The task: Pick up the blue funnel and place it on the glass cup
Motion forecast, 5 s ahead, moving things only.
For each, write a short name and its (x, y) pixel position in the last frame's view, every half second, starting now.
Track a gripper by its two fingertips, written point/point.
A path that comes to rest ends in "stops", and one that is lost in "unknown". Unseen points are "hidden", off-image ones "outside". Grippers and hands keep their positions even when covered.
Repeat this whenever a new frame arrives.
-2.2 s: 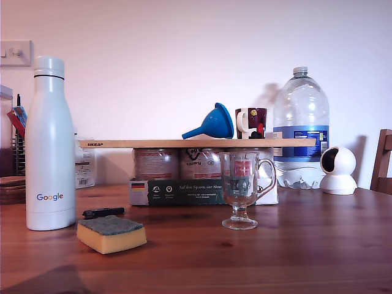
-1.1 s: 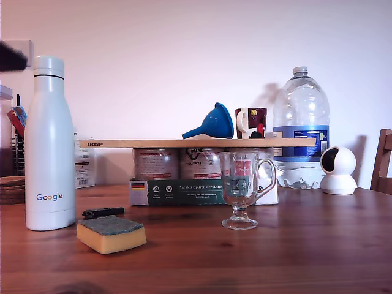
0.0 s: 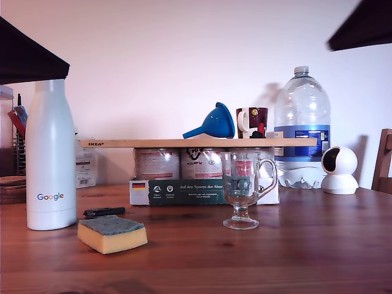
left gripper: (67, 72)/(66, 68) (67, 71)/(66, 67) (66, 73)/(64, 69) (65, 75)/(63, 71) (64, 76)/(62, 73) (68, 83)/(66, 80) (74, 91)/(72, 88) stops
right gripper: (331, 49)/(328, 43) (301, 41)/(299, 37) (285, 53)/(281, 48) (266, 60)/(259, 54) (246, 78)/(239, 72) (236, 94)/(229, 87) (229, 106)/(224, 100) (217, 113)/(220, 107) (220, 116)/(221, 110) (217, 109)/(217, 106) (215, 110)/(218, 107)

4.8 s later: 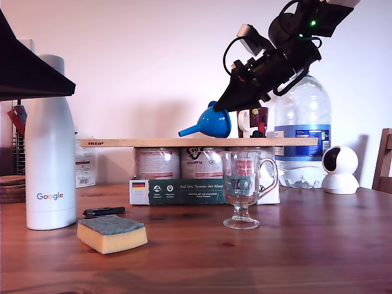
blue funnel: (211, 123) (213, 123) (222, 108) (229, 96) (236, 83) (258, 85) (260, 75) (249, 91) (254, 91) (251, 102) (248, 127)
right gripper: (214, 110)/(217, 107) (216, 111)/(219, 108) (224, 94)/(227, 92) (231, 80)/(234, 78) (238, 67)/(241, 64) (259, 69)/(263, 66) (257, 59)/(262, 57) (245, 80)/(249, 77) (250, 80)/(254, 78) (248, 92)/(251, 90) (245, 117)/(249, 115)

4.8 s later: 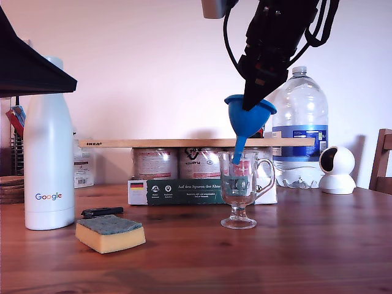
blue funnel: (248, 119) (249, 139) (248, 141) (242, 148) (241, 150) stops
left gripper: (75, 86)/(73, 83) (75, 86)/(73, 83) (75, 86)/(73, 83) (75, 86)/(73, 83) (75, 86)/(73, 83) (75, 86)/(73, 83) (74, 86)/(73, 83) (52, 91)/(50, 88) (23, 97)/(22, 94) (12, 100)/(10, 96) outside
right gripper: (245, 110)/(249, 107) (246, 129)/(249, 127) (246, 131)/(249, 129) (242, 131)/(248, 128) (244, 100)/(246, 97) (246, 64)/(245, 61) (251, 32)/(246, 28) (333, 68)/(321, 38) (388, 78)/(369, 21) outside outside

